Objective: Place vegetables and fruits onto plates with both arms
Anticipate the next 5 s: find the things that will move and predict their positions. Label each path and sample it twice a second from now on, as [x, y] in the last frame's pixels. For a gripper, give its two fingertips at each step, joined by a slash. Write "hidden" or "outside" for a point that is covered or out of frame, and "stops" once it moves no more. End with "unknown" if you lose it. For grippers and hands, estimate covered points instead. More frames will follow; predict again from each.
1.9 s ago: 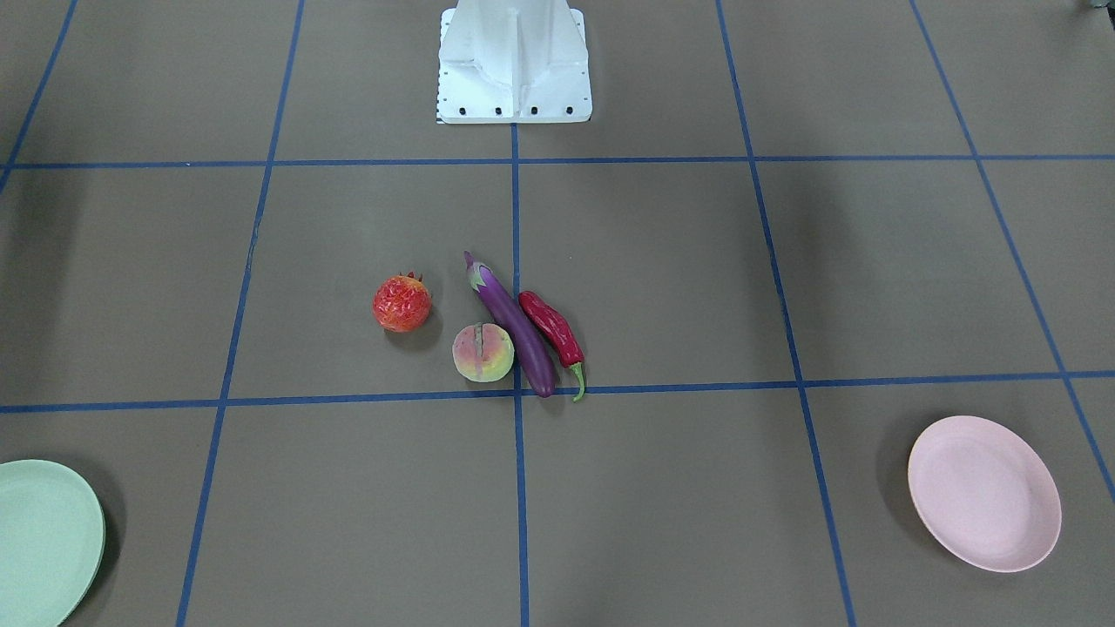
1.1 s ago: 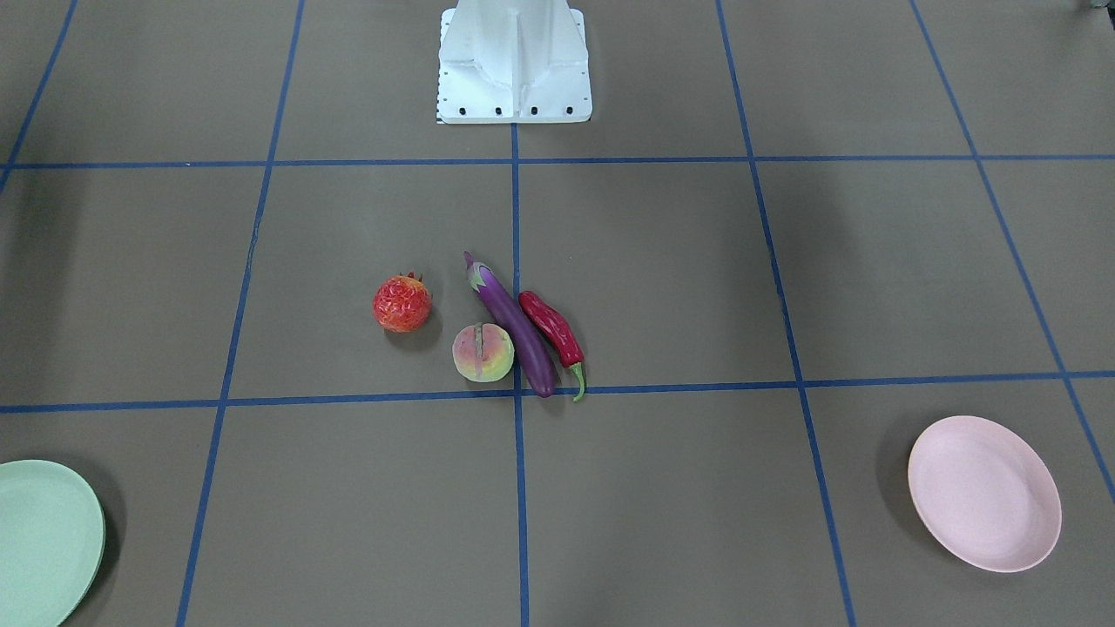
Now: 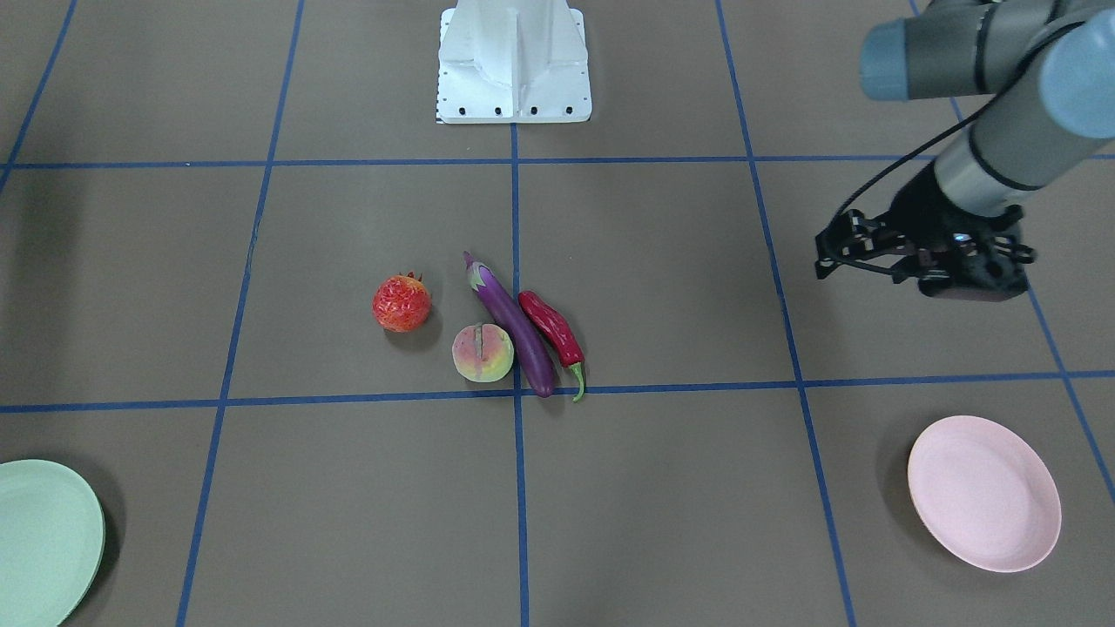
red chili pepper: [554, 334] [554, 334] [554, 334] [554, 334] [554, 334] [570, 345] [601, 365] [632, 385] [712, 424] [817, 465] [902, 486]
robot's left gripper: [891, 280]/[821, 274] [704, 298]/[639, 306] [627, 323]/[567, 335] [602, 330]/[550, 343] [592, 335]/[549, 344] [584, 333]/[551, 340] [578, 338]/[559, 342] [624, 381]/[603, 386] [717, 428]/[694, 433] [867, 490]/[841, 493] [1003, 524]/[974, 526]
robot's right gripper: outside outside outside outside outside outside outside outside [58, 326]/outside [228, 326]/[157, 323] [324, 337]/[253, 330]

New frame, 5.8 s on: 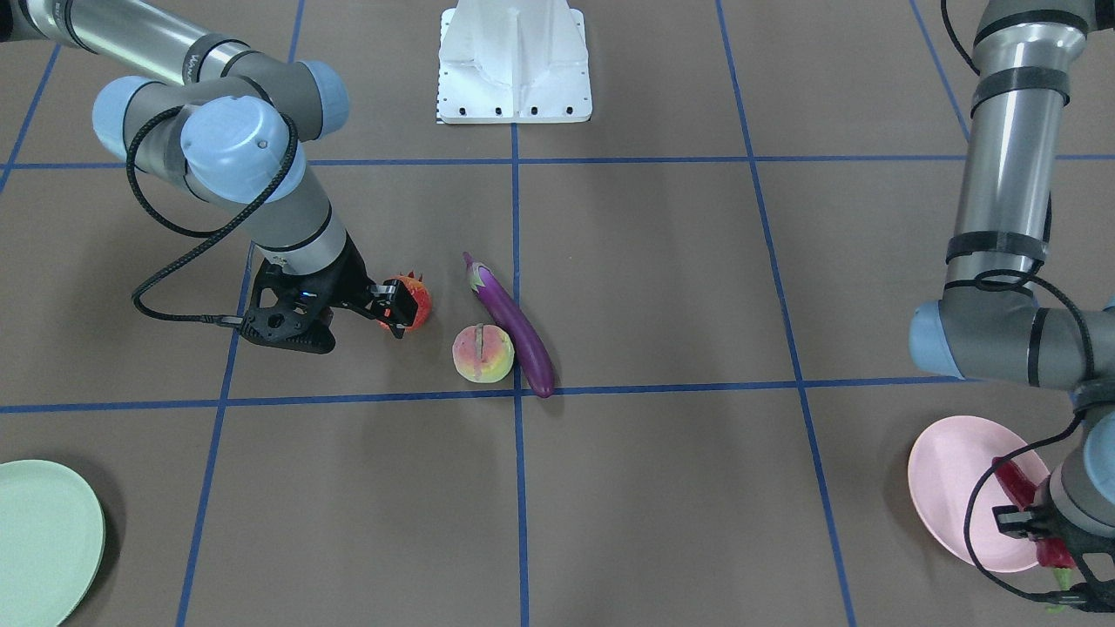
red chili pepper: [1035, 517] [1016, 509] stops
red pomegranate: [401, 303] [401, 303] [401, 303] [401, 303] [402, 303] [403, 302] [377, 311] [311, 335] [235, 361] [117, 395] [65, 443]
robot's left gripper: [1061, 532]/[1031, 533] [1090, 533]/[1015, 535] [1099, 534]/[1011, 536] [1098, 533]/[1010, 535] [1097, 533]/[1009, 535] [1089, 537]/[1000, 540] [996, 519]/[913, 524] [771, 421]/[702, 435] [610, 315]/[546, 331] [523, 251]/[463, 266] [510, 258]/[453, 273]
robot's right gripper: [401, 332]/[334, 323] [429, 324]/[364, 317] [429, 322]/[364, 313] [430, 317]/[368, 308] [428, 315]/[367, 305] [425, 314]/[374, 304] [420, 307]/[376, 299] [367, 327]/[320, 314] [258, 371]/[203, 358] [137, 406]/[74, 398] [40, 489]/outside

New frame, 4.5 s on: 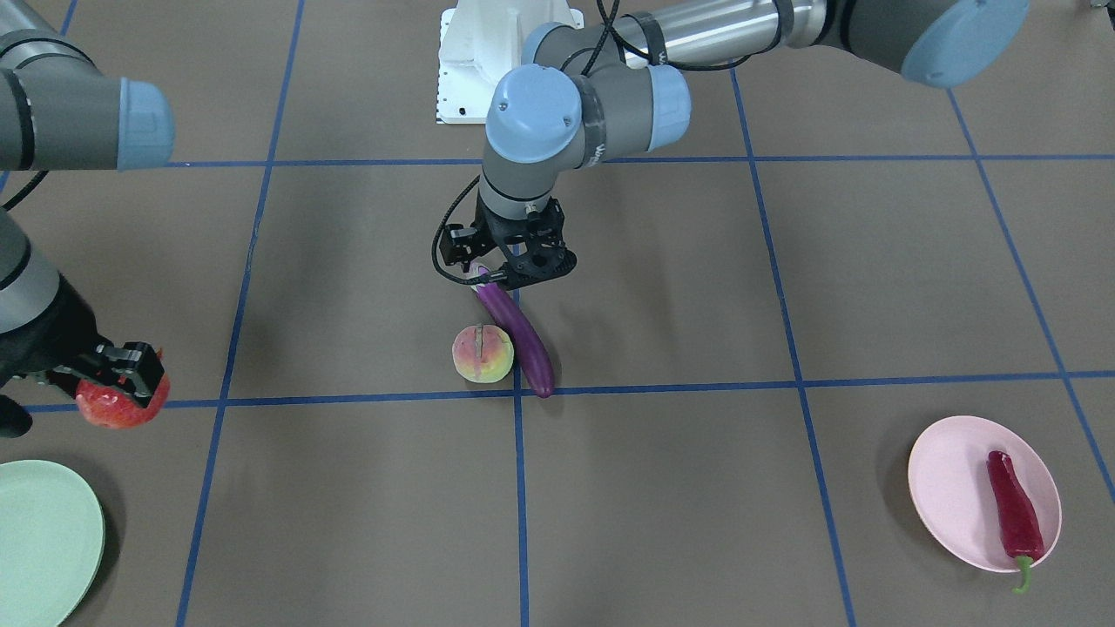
purple eggplant: [514, 326] [514, 326] [514, 326] [517, 335] [521, 347] [525, 360] [636, 406] [775, 462] [915, 518] [1019, 544] [1030, 548]
red pomegranate: [120, 392] [68, 440] [16, 488] [10, 507] [18, 515] [26, 524] stops
robot's left gripper: [525, 252]/[464, 267] [510, 257]/[453, 272] [510, 267]/[455, 282] [510, 275]/[463, 288] [498, 284]/[478, 290] [500, 300]/[483, 305] [546, 325]/[527, 331] [678, 383]/[657, 389] [882, 449]/[859, 454] [1011, 481]/[985, 484] [1027, 479]/[1001, 480]
robot's right gripper: [143, 403]/[81, 395] [43, 485]/outside [9, 512]/outside outside [5, 539]/outside [36, 534]/outside [81, 519]/outside [158, 490]/[78, 481] [323, 446]/[253, 427] [425, 405]/[359, 385] [466, 380]/[401, 361]

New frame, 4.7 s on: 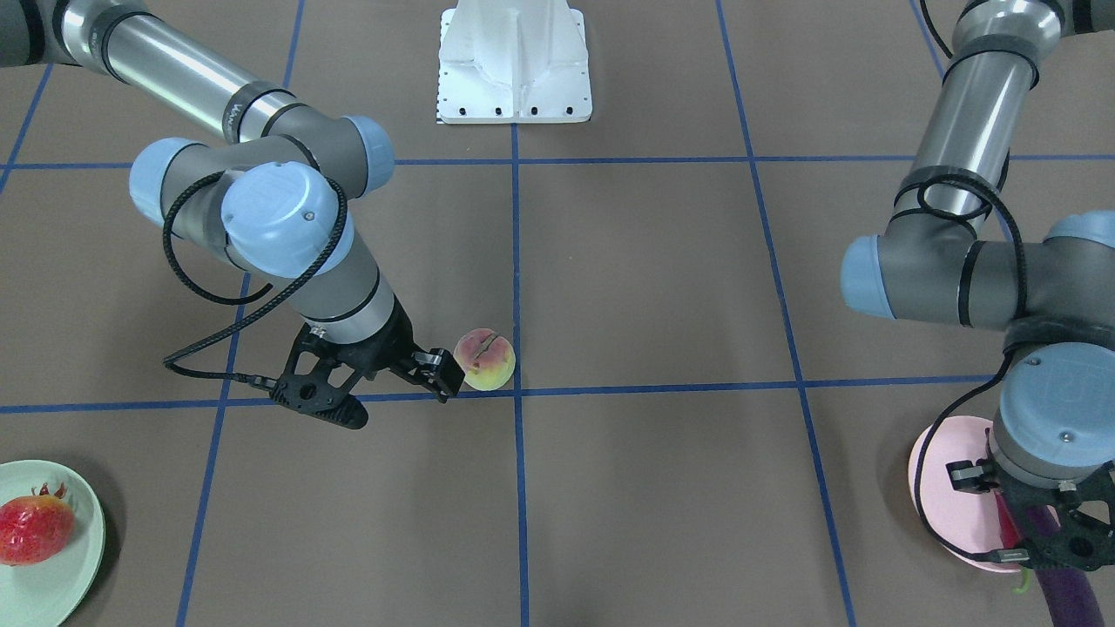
purple eggplant: [1049, 550] [1022, 547] [993, 542] [963, 536] stops
robot's left gripper: [1026, 483]/[1000, 486] [1012, 472]/[986, 473] [1005, 465]/[971, 464] [1071, 471]/[978, 462] [1097, 475]/[999, 467] [1108, 475]/[1008, 468] [1111, 475]/[1011, 468] [1113, 476]/[1013, 469] [1113, 476]/[1014, 469] outside/[1015, 469] [1107, 473]/[1006, 466]
robot's right gripper: [444, 395]/[378, 375] [472, 375]/[407, 356] [488, 364]/[424, 346] [504, 349]/[442, 333] [509, 346]/[448, 330] [509, 353]/[447, 339] [512, 359]/[450, 347] [513, 363]/[451, 352] [515, 359]/[454, 349] [518, 356]/[462, 346] [522, 359]/[466, 350]

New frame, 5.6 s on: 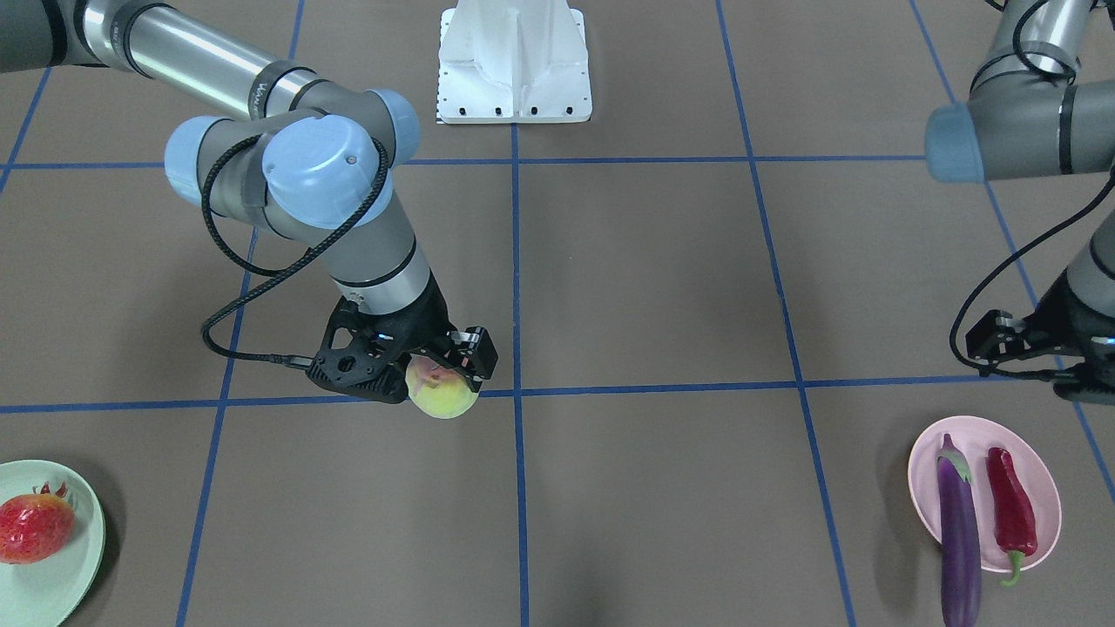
yellow-pink peach: [443, 381] [294, 435] [93, 503] hidden hidden hidden hidden hidden hidden hidden hidden
robot's left gripper: [1080, 383]/[988, 374] outside/[1061, 307] outside/[1090, 291] outside/[1100, 293] outside/[1103, 296] outside/[1103, 298] outside/[1108, 299] outside outside outside outside
robot's right gripper: [474, 386]/[413, 374] [337, 434]/[269, 429] [134, 500]/[51, 506] outside outside outside outside outside outside outside outside

